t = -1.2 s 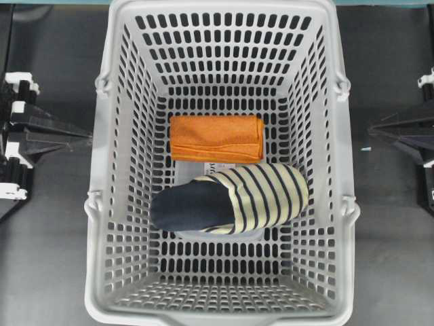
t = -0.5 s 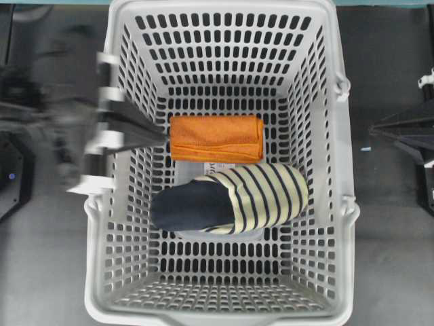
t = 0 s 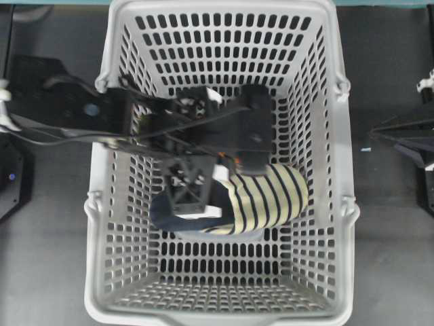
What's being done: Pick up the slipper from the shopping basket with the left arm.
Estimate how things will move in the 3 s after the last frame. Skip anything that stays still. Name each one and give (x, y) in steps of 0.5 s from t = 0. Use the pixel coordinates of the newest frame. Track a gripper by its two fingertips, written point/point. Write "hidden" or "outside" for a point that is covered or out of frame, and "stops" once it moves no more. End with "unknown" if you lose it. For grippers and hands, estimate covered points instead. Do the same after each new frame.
robot's left gripper: (244, 165)/(243, 173) (257, 164)/(258, 217) (247, 179)/(247, 224) (247, 195)/(247, 203) (266, 176)/(264, 186) (263, 173)/(262, 184) (263, 173)/(262, 183)

